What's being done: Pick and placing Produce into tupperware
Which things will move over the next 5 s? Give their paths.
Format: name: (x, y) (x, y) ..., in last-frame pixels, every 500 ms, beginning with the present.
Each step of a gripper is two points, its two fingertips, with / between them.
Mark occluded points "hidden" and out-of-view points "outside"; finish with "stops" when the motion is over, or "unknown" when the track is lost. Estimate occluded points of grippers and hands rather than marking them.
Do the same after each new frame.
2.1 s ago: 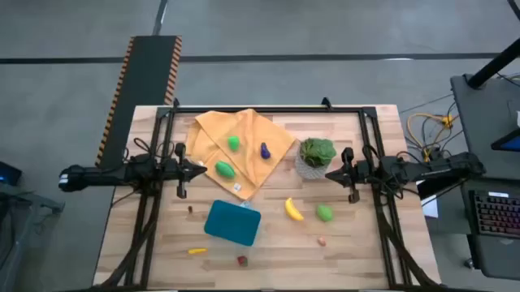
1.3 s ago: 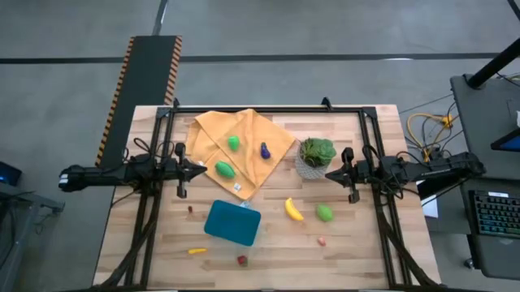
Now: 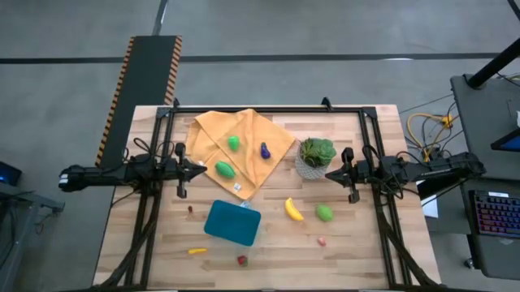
robot's left gripper: (208, 171)/(208, 171) (208, 171)/(208, 171) (208, 171)/(208, 171) (208, 171)/(208, 171) (208, 171)/(208, 171) (208, 170)/(208, 170) (206, 166)/(206, 166) (205, 162)/(205, 167) (204, 152)/(205, 163) (216, 154)/(216, 165) (214, 152)/(214, 164)
robot's right gripper: (325, 175)/(325, 175) (325, 175)/(325, 175) (325, 175)/(325, 175) (325, 175)/(325, 175) (325, 175)/(325, 175) (325, 175)/(325, 175) (326, 171)/(326, 171) (326, 172)/(326, 165) (335, 167)/(334, 155) (322, 169)/(321, 158) (330, 175)/(331, 166)

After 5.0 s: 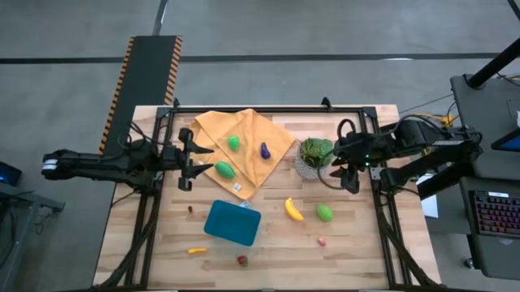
robot's right gripper: (330, 175)/(331, 166) (336, 202)/(338, 193) (334, 210)/(338, 202) (333, 217)/(339, 207) (329, 212)/(341, 196) (324, 216)/(335, 201) (318, 222)/(329, 208) (318, 221)/(328, 207) (316, 222)/(326, 208) stops

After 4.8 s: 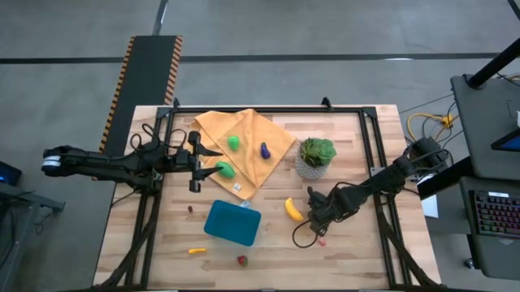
green toy lime: hidden hidden (301, 208) (273, 209) (246, 216) (244, 216) (240, 217) (233, 220) (225, 222) stops
robot's right gripper: (317, 220)/(324, 210) (316, 220)/(321, 211) (297, 214)/(302, 205) (269, 214)/(272, 203) (246, 222)/(248, 210) (244, 225)/(246, 213) (245, 224)/(246, 212) (245, 224)/(246, 211) (245, 224)/(246, 211) (237, 213)/(239, 200) (250, 197)/(252, 184)

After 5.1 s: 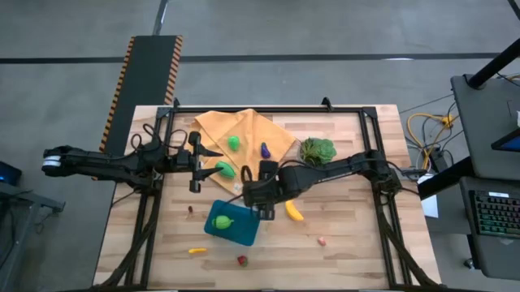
robot's right gripper: (258, 196)/(259, 183) (281, 201)/(282, 187) (286, 197)/(290, 184) (294, 209)/(299, 197) (289, 214)/(295, 197) (298, 220)/(305, 203) (314, 243)/(325, 228) (317, 247)/(329, 234) stops

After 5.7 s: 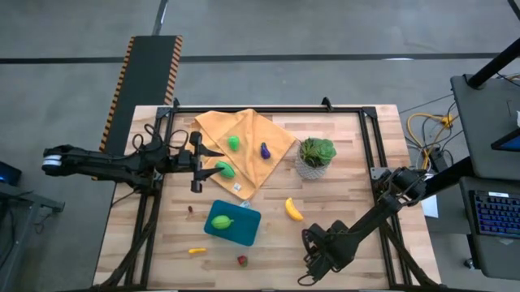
small pink toy produce: hidden hidden hidden hidden (265, 223) (254, 215) (252, 215) (251, 218) (251, 217) (251, 222) (248, 228)
robot's right gripper: (317, 247)/(324, 239) (319, 245)/(322, 241) (310, 241)/(311, 239) (285, 223)/(286, 221) (262, 224)/(263, 221) (253, 217)/(253, 215) (251, 220)/(251, 217) (251, 219)/(251, 217) (251, 219)/(251, 217) (251, 220)/(251, 215) (255, 215)/(255, 209)

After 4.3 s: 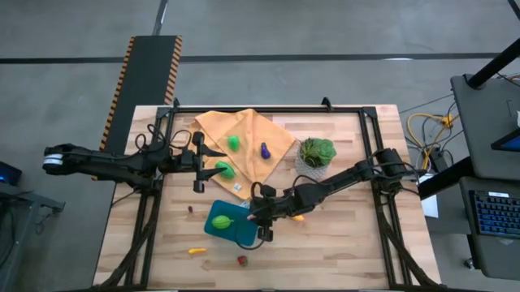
small pink toy produce: (251, 217) (249, 226) stops
robot's right gripper: (251, 220)/(251, 215) (251, 220)/(251, 214) (265, 203)/(265, 198) (278, 212)/(281, 197) (284, 211)/(291, 196) (288, 214)/(296, 200) (287, 215)/(295, 202) (287, 216)/(294, 202) stops

